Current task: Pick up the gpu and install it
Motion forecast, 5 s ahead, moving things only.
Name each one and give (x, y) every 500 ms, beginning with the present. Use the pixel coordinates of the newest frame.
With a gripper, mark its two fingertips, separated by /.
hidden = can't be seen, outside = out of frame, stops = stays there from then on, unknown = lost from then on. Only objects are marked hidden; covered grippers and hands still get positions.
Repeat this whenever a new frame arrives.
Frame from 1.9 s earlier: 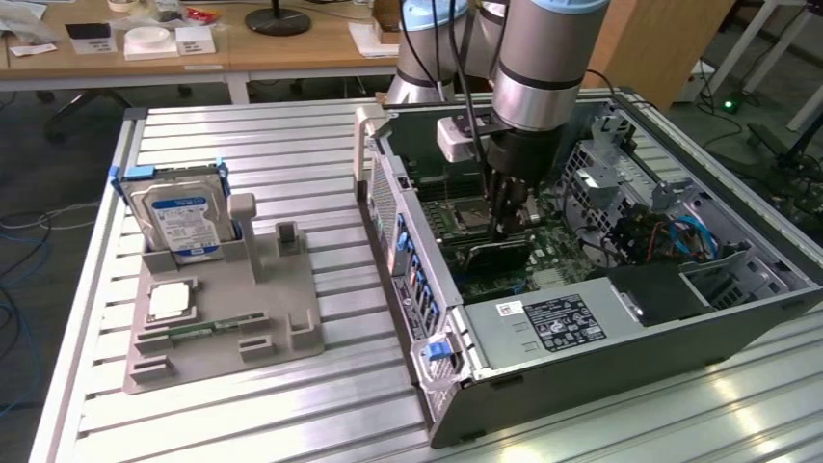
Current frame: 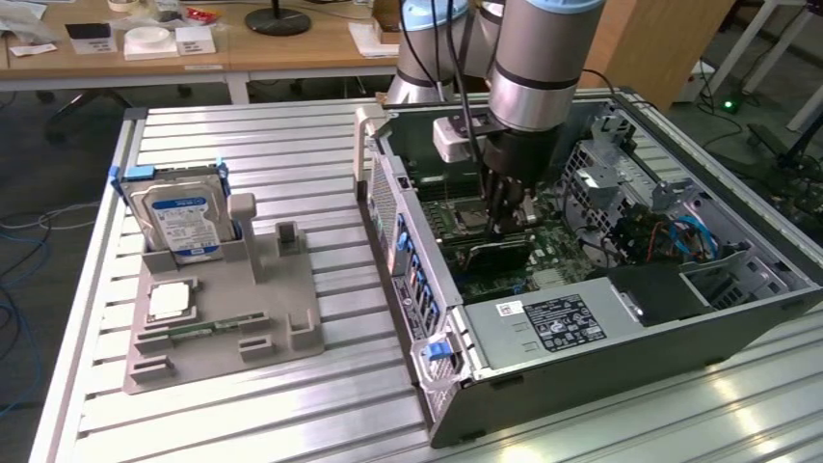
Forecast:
gripper: (492, 240)/(492, 241) (485, 242)/(485, 242) (479, 243)/(479, 244) (474, 244)/(475, 245) (472, 245)/(472, 246) (464, 245)/(464, 245) (461, 246)/(462, 246) (460, 247)/(460, 247) (457, 250)/(458, 250) (457, 251)/(457, 251) (459, 243)/(459, 243)

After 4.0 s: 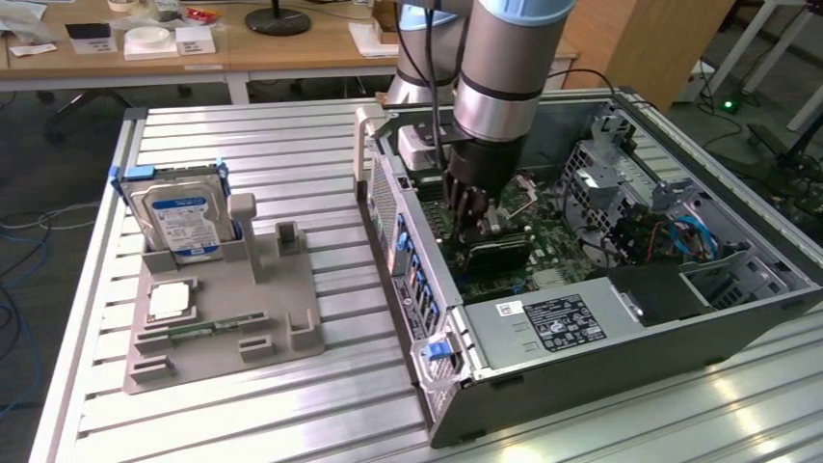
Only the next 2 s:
gripper: (457, 250)/(458, 250) (457, 251)/(457, 251) (459, 243)/(459, 243) (466, 242)/(466, 242) (480, 240)/(481, 241)

